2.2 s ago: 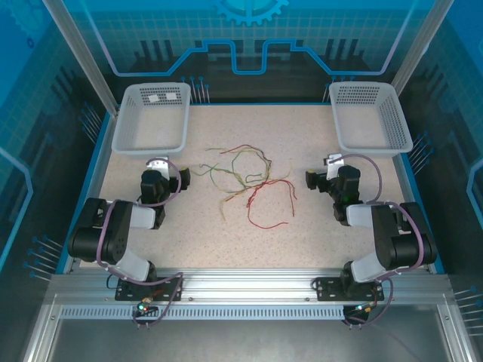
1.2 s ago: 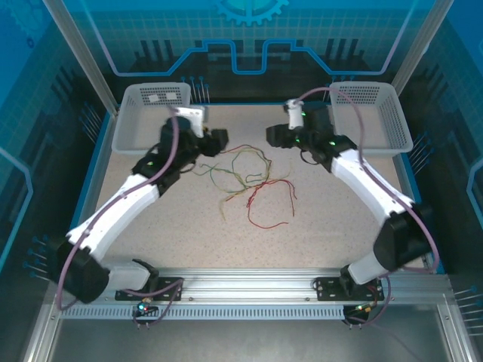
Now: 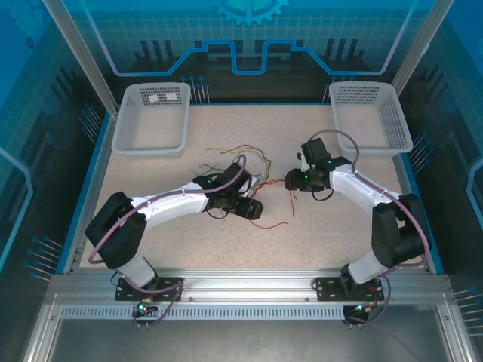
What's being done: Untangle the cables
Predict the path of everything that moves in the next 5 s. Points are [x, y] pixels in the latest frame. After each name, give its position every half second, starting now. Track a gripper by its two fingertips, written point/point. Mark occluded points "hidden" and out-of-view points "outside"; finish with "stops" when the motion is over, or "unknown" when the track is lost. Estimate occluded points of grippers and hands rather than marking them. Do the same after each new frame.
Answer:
smooth red cable: [268, 204] [268, 204] [268, 204] [268, 204] [274, 176] [279, 148] [285, 121] [281, 115] [280, 115] [282, 118] [271, 131]
kinked red cable: [273, 192] [273, 192] [273, 192] [273, 192] [275, 167] [277, 141] [279, 115] [280, 107] [274, 107] [279, 110] [282, 129]
robot's left gripper: [243, 207]/[258, 213] [248, 210]/[250, 211] [254, 192]/[255, 192] [246, 203]/[262, 214] [253, 206]/[253, 206] [257, 180]/[258, 181] [248, 151]/[248, 151] [248, 151]/[248, 151] [246, 151]/[247, 151] [247, 153]/[247, 153] [227, 154]/[228, 154]
robot's right gripper: [289, 184]/[303, 185] [287, 177]/[301, 178] [293, 171]/[308, 170] [290, 175]/[306, 173] [295, 171]/[312, 168] [297, 170]/[314, 165] [278, 165]/[295, 152] [253, 149]/[272, 140] [254, 157]/[267, 148] [258, 153]/[262, 150] [271, 152]/[271, 152]

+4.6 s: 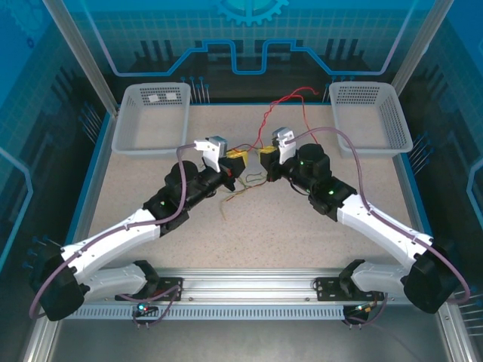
smooth red cable: [282, 119] [268, 134] [244, 139] [205, 104] [202, 133] [163, 107] [145, 106] [150, 112] [152, 119] [152, 123] [152, 124]
kinked red cable: [280, 110] [283, 134] [294, 142] [328, 136] [324, 138] [315, 139] [318, 139] [318, 140] [316, 140] [289, 154] [253, 158]
robot's left gripper: [245, 154]/[246, 154] [222, 154]/[222, 154] [192, 154]/[192, 154] [169, 153]/[169, 153] [160, 147]/[160, 147] [129, 138]/[130, 138] [115, 140]/[116, 140] [124, 135]/[124, 135] [132, 134]/[148, 127] [144, 110]/[163, 104] [194, 162]/[207, 165]
robot's right gripper: [260, 151]/[261, 150] [274, 153]/[274, 153] [294, 152]/[294, 151] [324, 149]/[324, 149] [316, 152]/[316, 152] [308, 153]/[308, 153] [311, 152]/[311, 152] [311, 154]/[311, 154] [312, 154]/[312, 154] [276, 170]/[276, 170] [246, 186]/[246, 186]

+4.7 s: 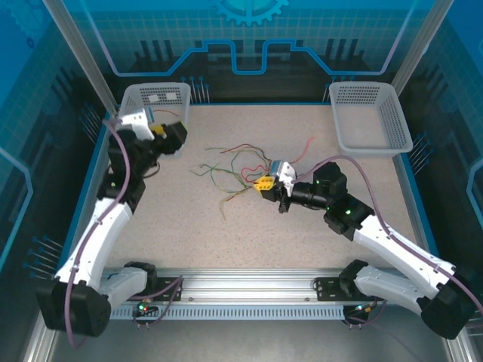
kinked red cable: [273, 163] [240, 155] [256, 160] [244, 152] [239, 155] [207, 134] [175, 113] [147, 97] [137, 100] [144, 109] [151, 118]
robot's left gripper: [166, 126]/[182, 123] [208, 160]/[221, 173] [219, 159]/[230, 176] [217, 154]/[230, 175] [227, 154]/[236, 174] [236, 164]/[236, 165] [220, 147]/[220, 147] [158, 97]/[158, 97] [146, 95]/[147, 95] [154, 119]/[155, 119] [150, 121]/[162, 125]
robot's right gripper: [256, 184]/[256, 184] [242, 186]/[242, 186] [244, 184]/[244, 184] [253, 178]/[253, 177] [248, 182]/[248, 181] [247, 179]/[247, 179] [248, 193]/[265, 163] [263, 191]/[284, 163] [263, 195]/[283, 166] stops

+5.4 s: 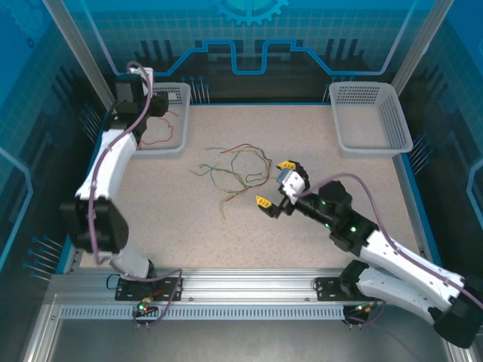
green cable: [225, 180] [225, 180] [225, 180] [226, 180] [228, 180] [229, 179] [228, 179] [229, 174] [231, 162] [238, 157] [245, 155]
yellow cable: [229, 195] [229, 195] [229, 195] [229, 194] [231, 193] [232, 192] [232, 193] [232, 184] [235, 171] [241, 165] [247, 160]
green cable: [222, 175] [222, 175] [222, 175] [223, 175] [225, 174] [226, 174] [225, 174] [225, 170] [227, 157] [232, 152] [236, 150]
yellow cable: [228, 182] [228, 182] [228, 182] [229, 181] [231, 181] [232, 180] [231, 180] [230, 175] [231, 163] [235, 157] [239, 154]
robot's left gripper: [142, 96]/[162, 97] [199, 158]/[219, 163] [211, 178]/[230, 183] [216, 179]/[225, 180] [221, 171]/[221, 171] [199, 171]/[218, 170] [212, 184]/[223, 183] [223, 171]/[224, 172] [218, 158]/[218, 158] [219, 146]/[220, 146] [224, 151]/[224, 151]
robot's right gripper: [259, 194]/[278, 167] [264, 155]/[279, 151] [270, 159]/[287, 159] [279, 161]/[298, 159] [278, 163]/[297, 161] [279, 164]/[301, 162] [277, 164]/[299, 162] [277, 165]/[299, 162] [277, 167]/[296, 164] [244, 177]/[258, 166] [240, 169]/[252, 164]

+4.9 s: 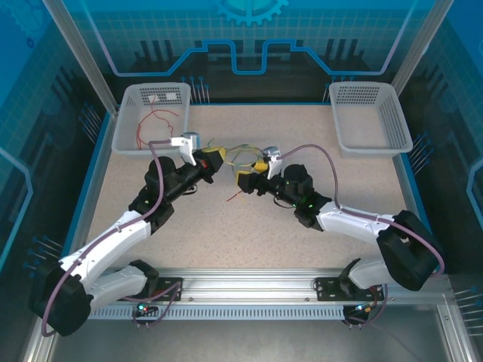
green cable: [244, 155] [248, 155] [260, 153] [267, 162] [295, 160] [317, 156] [337, 140] [361, 124] stops
yellow cable: [247, 161] [250, 158] [266, 137] [258, 151] [298, 155] [329, 151] [348, 138] [367, 126] [366, 125] stops
green cable: [237, 150] [232, 151] [230, 158] [225, 163] [210, 160] [184, 149] [207, 151] [234, 159] [241, 170] [241, 166] [241, 162]
yellow cable: [239, 154] [236, 154] [235, 158] [231, 162] [219, 159] [189, 149] [212, 151] [239, 160] [245, 170] [246, 167] [247, 163]
robot's left gripper: [223, 149]/[224, 149] [216, 151]/[217, 151] [208, 158]/[209, 158] [189, 155]/[190, 155] [164, 154]/[165, 154] [153, 156]/[154, 156] [178, 146]/[179, 145] [189, 150]/[189, 151] [197, 156]/[198, 157] [201, 157]/[202, 157] [206, 153]/[206, 154]
robot's right gripper: [238, 172]/[252, 165] [249, 163]/[251, 162] [269, 170]/[270, 169] [295, 165]/[296, 165] [318, 163]/[318, 163] [336, 164]/[337, 165] [359, 143]/[359, 143] [377, 130]/[378, 131] [374, 124]/[376, 126] [368, 116]/[382, 132] [325, 136]/[340, 149]

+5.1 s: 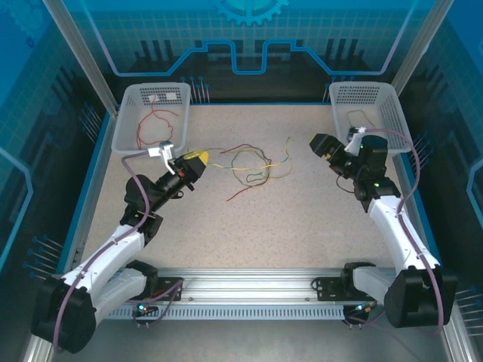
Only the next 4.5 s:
green cable: [241, 161] [239, 162] [236, 164] [234, 164] [237, 163] [237, 160] [235, 161] [236, 158] [233, 160] [227, 170]
yellow cable: [247, 162] [242, 167] [237, 172] [233, 175] [237, 175] [238, 178] [234, 176] [233, 174] [231, 177] [227, 183]
robot's left gripper: [206, 153]/[207, 153] [209, 152]/[210, 152] [210, 152]/[210, 152] [210, 152]/[210, 152] [217, 152]/[217, 152] [223, 157]/[223, 157] [219, 152]/[220, 154] stops
robot's right gripper: [312, 139]/[325, 152] [264, 150]/[271, 158] [248, 153]/[249, 153] [229, 182]/[229, 181] [237, 171]/[237, 170] [236, 173]/[236, 172] [234, 172]/[235, 171] [232, 170]/[232, 169] [231, 172]/[232, 171] [221, 185]/[221, 185]

